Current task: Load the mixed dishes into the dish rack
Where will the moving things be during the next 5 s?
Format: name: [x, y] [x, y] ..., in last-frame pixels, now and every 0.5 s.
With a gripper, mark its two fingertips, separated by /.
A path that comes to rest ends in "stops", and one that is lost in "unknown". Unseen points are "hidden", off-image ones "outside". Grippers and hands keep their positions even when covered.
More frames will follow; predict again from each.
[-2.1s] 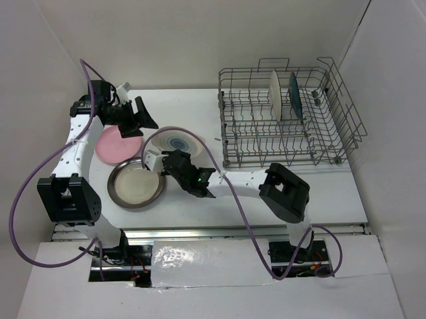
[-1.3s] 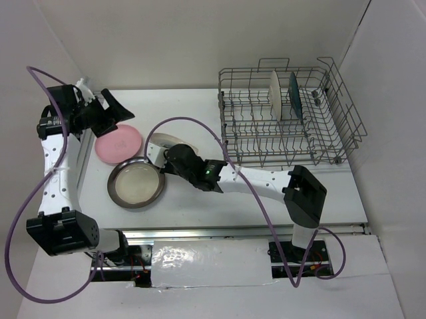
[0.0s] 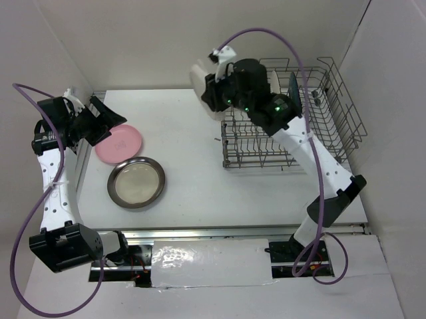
white plate with blue center: [208, 91] [264, 63] [259, 84] [258, 84] [257, 81] [251, 85] [254, 86] [255, 87] [256, 88] [257, 89] [256, 93]
robot's left gripper: [111, 132]/[125, 119] [116, 137]/[129, 123] [118, 139]/[131, 126] [119, 141]/[132, 128] [119, 141]/[132, 128] [121, 142]/[133, 129] [124, 143]/[136, 130] [126, 144]/[138, 131] stops
robot's right gripper: [204, 95]/[209, 92] [259, 60]/[265, 60] [252, 81]/[258, 81] [252, 82]/[258, 82] [251, 78]/[257, 77] [243, 85]/[249, 84] [247, 82]/[252, 81] [250, 80]/[256, 80] [251, 81]/[256, 81] [251, 84]/[256, 84] [250, 92]/[255, 92]

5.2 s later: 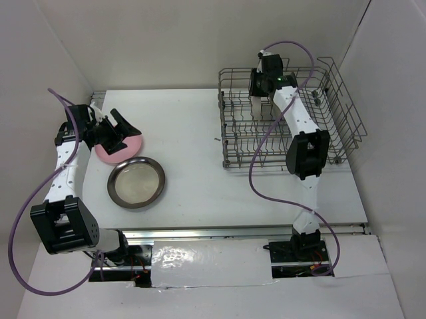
pink plate: [118, 144] [118, 144] [118, 144] [118, 144] [118, 144] [118, 144] [138, 135] [165, 124] [182, 131] [186, 138] [186, 140]
robot's left gripper: [127, 145]/[140, 132] [127, 145]/[140, 132] [128, 147]/[141, 134] [116, 161]/[130, 145] [101, 168]/[110, 151] [105, 167]/[110, 157] [110, 151]/[110, 151] [138, 120]/[138, 120] [162, 141]/[162, 141] stops
robot's right gripper: [250, 93]/[255, 93] [247, 87]/[259, 88] [243, 85]/[260, 86] [221, 69]/[243, 66] [208, 131]/[228, 125] [212, 129]/[232, 122] [210, 130]/[231, 123] [189, 145]/[210, 129] [179, 182]/[189, 162] [179, 170]/[186, 154] [182, 163]/[182, 162]

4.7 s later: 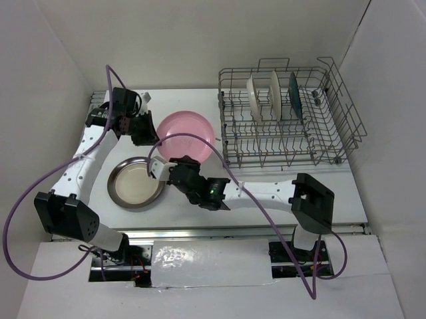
pink plate: [185, 138] [186, 141] [179, 138] [174, 114] [184, 94] [214, 75] [236, 63] [234, 77] [234, 83] [235, 85] [235, 96]
robot's left gripper: [161, 143]/[161, 143] [158, 144]/[163, 143] [141, 137]/[158, 131] [127, 107]/[143, 101] [122, 103]/[137, 98] [124, 123]/[139, 116] [132, 144]/[145, 135] [132, 146]/[146, 137] stops
robot's right gripper: [183, 162]/[186, 156] [181, 165]/[181, 163] [174, 159]/[175, 158] [166, 138]/[167, 137] [176, 118]/[177, 116] [205, 97]/[206, 96] [228, 66]/[229, 66] [229, 77]/[230, 77] [229, 81]/[230, 81] [229, 81]/[230, 81] [226, 82]/[234, 83]

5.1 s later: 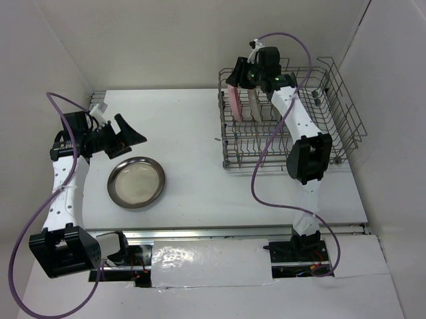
cream plate with dark metallic rim: [136, 182] [136, 182] [136, 182] [136, 182] [136, 182] [135, 182] [136, 182] [144, 171] [153, 146] [157, 132] [157, 140]
robot's left gripper: [131, 148]/[145, 138] [130, 174]/[144, 159] [118, 197]/[127, 176] [109, 175]/[119, 155] [109, 167]/[119, 148] [110, 164]/[120, 146] [111, 164]/[122, 147] [111, 163]/[123, 146] [113, 158]/[124, 143] [126, 159]/[134, 146] [132, 156]/[136, 146]
robot's right gripper: [225, 82]/[234, 84] [220, 77]/[231, 78] [189, 115]/[202, 109] [167, 166]/[180, 163] [157, 166]/[170, 164] [152, 173]/[163, 172] [158, 173]/[158, 173] [163, 162]/[163, 162] [177, 131]/[177, 131] [182, 122]/[182, 122] [179, 131]/[179, 131]

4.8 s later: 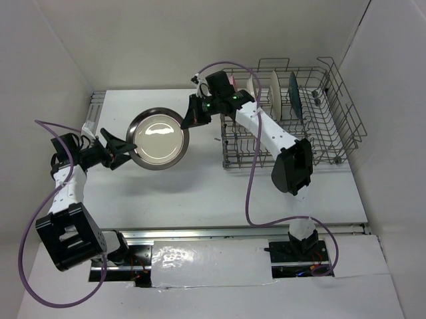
cream plate with dark metallic rim: [158, 138] [154, 144] [152, 145] [148, 143] [143, 143] [141, 146] [139, 149] [138, 151] [140, 152] [146, 150] [153, 148]
robot's left gripper: [131, 156]/[136, 145] [133, 153]/[136, 145] [134, 150]/[134, 150] [130, 149]/[130, 148] [123, 151]/[124, 150] [120, 157]/[121, 156] [119, 156]/[120, 155] [119, 157]/[120, 156] [119, 158]/[120, 157] [121, 154]/[129, 142] [115, 143]/[125, 129]
robot's right gripper: [181, 128]/[181, 128] [175, 134]/[175, 134] [176, 133]/[176, 133] [172, 127]/[188, 126] [186, 121]/[208, 112] [171, 171]/[186, 150] [141, 189]/[148, 165] [135, 173]/[137, 168] [136, 171]/[136, 170] [141, 167]/[141, 166] [143, 167]/[143, 166]

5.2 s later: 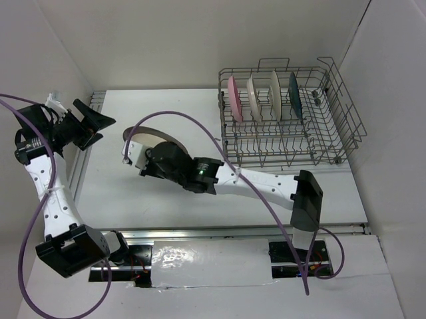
cream plate with dark metallic rim: [156, 147] [172, 122] [238, 102] [268, 120] [268, 117] [269, 110] [271, 109] [272, 113] [272, 118] [273, 118] [275, 118]
robot's left gripper: [103, 134]/[114, 119] [106, 144]/[117, 129] [112, 151]/[122, 135] [113, 150]/[122, 135] [113, 150]/[123, 135] [114, 151]/[123, 136] [114, 151]/[123, 137] [114, 152]/[124, 138] stops
robot's right gripper: [148, 159]/[148, 157] [165, 132]/[166, 131] [248, 89]/[249, 88] [267, 111]/[269, 111] [266, 108]/[267, 108] [267, 100]/[268, 100] [270, 98]/[271, 98] [270, 104]/[271, 104] [271, 107]/[272, 107] [274, 106]/[275, 106] [277, 106]/[278, 107]

